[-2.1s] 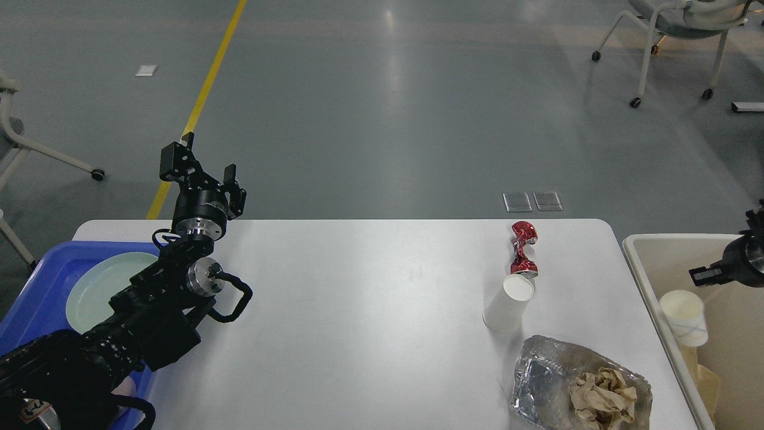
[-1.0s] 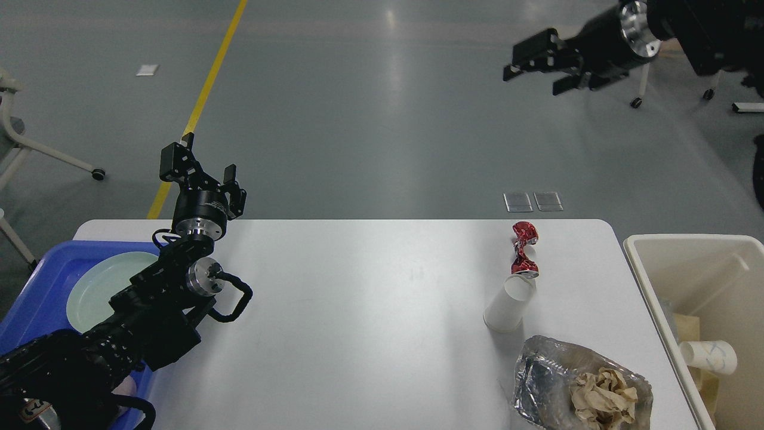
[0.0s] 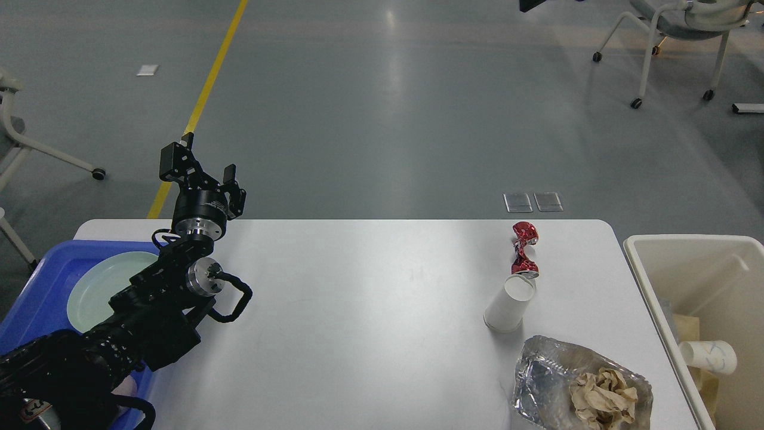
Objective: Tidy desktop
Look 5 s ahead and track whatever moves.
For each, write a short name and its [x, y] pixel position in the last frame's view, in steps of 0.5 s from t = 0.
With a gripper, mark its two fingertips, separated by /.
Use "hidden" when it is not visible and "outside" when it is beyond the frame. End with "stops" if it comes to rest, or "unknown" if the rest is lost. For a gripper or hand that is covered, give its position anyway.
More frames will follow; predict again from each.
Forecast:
aluminium foil tray: [580, 386] [580, 386] [580, 386] [580, 386] [580, 386] [580, 386] [580, 386] [579, 386] [571, 388] [557, 385] [553, 376]
crumpled brown paper: [603, 399] [603, 399] [603, 399] [603, 399] [603, 399] [603, 399] [603, 399] [603, 400] [597, 405] [575, 409] [548, 400]
robot's right gripper: outside outside/[590, 6] [524, 64]/[581, 89] [549, 193]/[604, 209] [566, 321]/[621, 321] [559, 349]/[604, 332] [563, 350]/[601, 334] [573, 356]/[598, 346] [577, 355]/[581, 353] [590, 366]/[590, 366] [595, 358]/[595, 358]

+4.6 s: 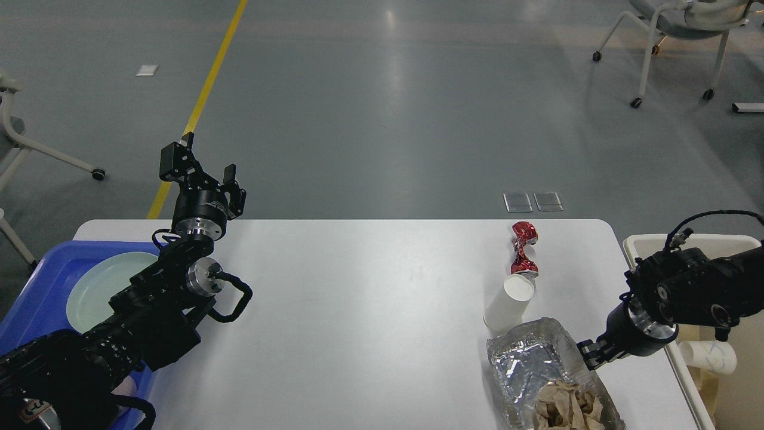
white patterned paper cup: [708, 356] [708, 356] [708, 356] [708, 356] [708, 356] [708, 356] [708, 356] [708, 356] [708, 356] hidden [700, 341]
aluminium foil tray: [553, 383] [553, 374] [567, 356] [570, 327] [555, 269] [489, 162] [489, 73] [619, 117] [706, 216] [739, 329] [735, 406]
crumpled brown paper: [568, 410] [541, 396] [547, 383] [547, 354] [528, 299] [456, 195] [448, 99] [581, 133] [682, 230] [717, 339] [720, 417]
robot's right gripper: [589, 363]/[589, 363] [602, 359]/[602, 359] [616, 343]/[616, 343] [628, 316]/[628, 316] [615, 249]/[615, 249] [553, 141]/[553, 141] [566, 45]/[566, 45] [683, 105]/[683, 105] [761, 237]/[761, 237] outside [696, 174]/[747, 189]

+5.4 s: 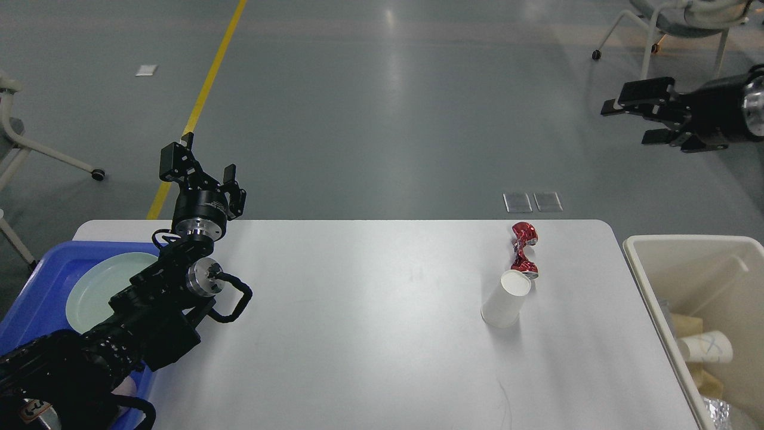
crushed red can: [524, 250] [524, 250] [524, 250] [524, 250] [524, 250] [523, 250] [524, 250] [524, 251] [526, 251] [529, 249] [532, 206]
plain white paper cup: [506, 299] [506, 299] [506, 299] [506, 299] [506, 300] [504, 308] [503, 312] [507, 316] stops
robot's right gripper: [598, 106]/[636, 133] [483, 112]/[532, 134] [491, 186]/[533, 193] [510, 236]/[552, 234] [520, 252]/[562, 249] [505, 268]/[547, 265] [496, 261]/[537, 258] [500, 269]/[542, 267] [514, 265]/[543, 263] [522, 266]/[537, 266] [519, 241]/[534, 240]

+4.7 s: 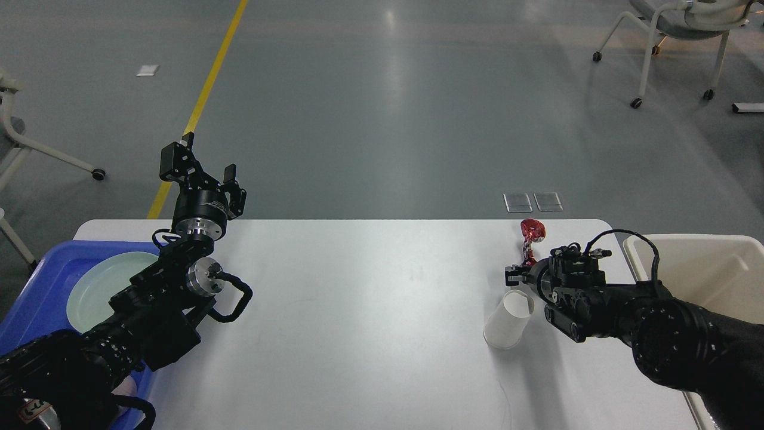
white patterned paper cup: hidden [704, 343] [704, 343] [704, 343] [704, 343] [707, 345] [719, 364] [714, 384] stops
crushed red can: [530, 247] [534, 178] [504, 76] [470, 15] [598, 135] [724, 253] [683, 327] hidden hidden hidden hidden
robot's right gripper: [523, 266]/[538, 266] [524, 201]/[540, 201] [494, 88]/[513, 93] outside [599, 179]/[619, 181] [725, 264]/[758, 263] [706, 276]/outside [584, 222]/[636, 222] [448, 230]/[511, 236] [450, 253]/[513, 252] [484, 248]/[535, 247]

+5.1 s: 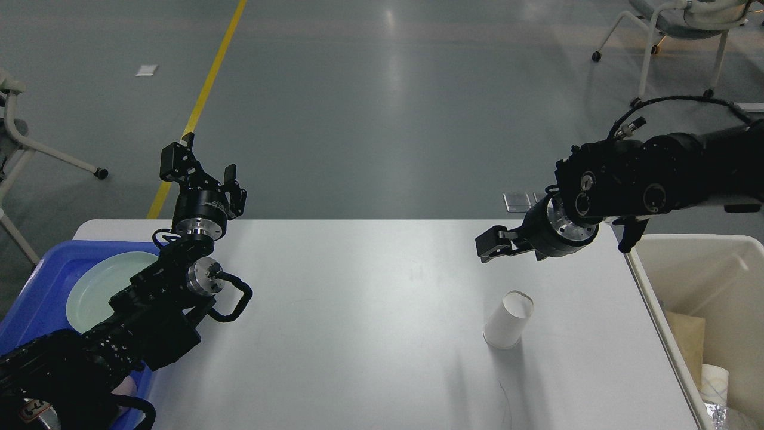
plain white paper cup: [509, 320] [509, 320] [509, 320] [511, 320] [523, 315] [529, 279] [513, 137] [555, 93] [682, 246] [726, 325] hidden
robot's right gripper: [483, 257]/[533, 255] [472, 277]/[519, 272] [485, 294]/[531, 283] [500, 306]/[541, 292] [514, 307]/[539, 298] [518, 267]/[545, 259] [503, 116]/[536, 117] [533, 60]/[563, 66] [701, 229]/[738, 229] [717, 264]/outside [629, 153]/[686, 153]

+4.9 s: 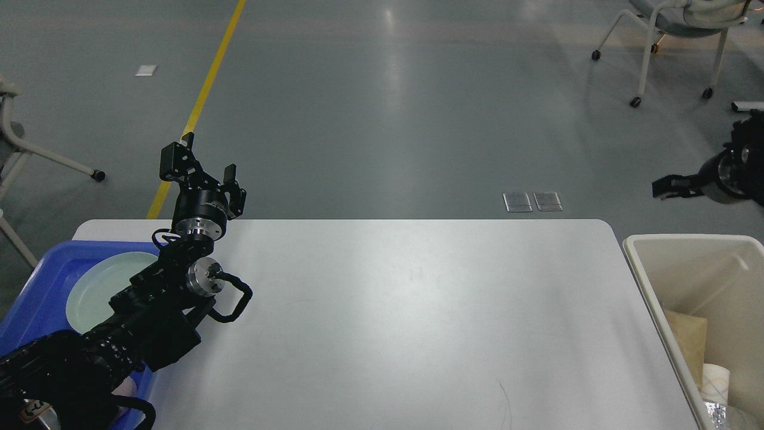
robot's right gripper: [657, 180]/[716, 179] [475, 62]/[527, 78] [450, 21]/[476, 63] [486, 25]/[481, 78] [462, 29]/[447, 81] [452, 60]/[439, 110] [461, 106]/[449, 151] [472, 133]/[459, 176] [477, 152]/[461, 193] [476, 147]/[459, 189] [480, 177]/[457, 214]

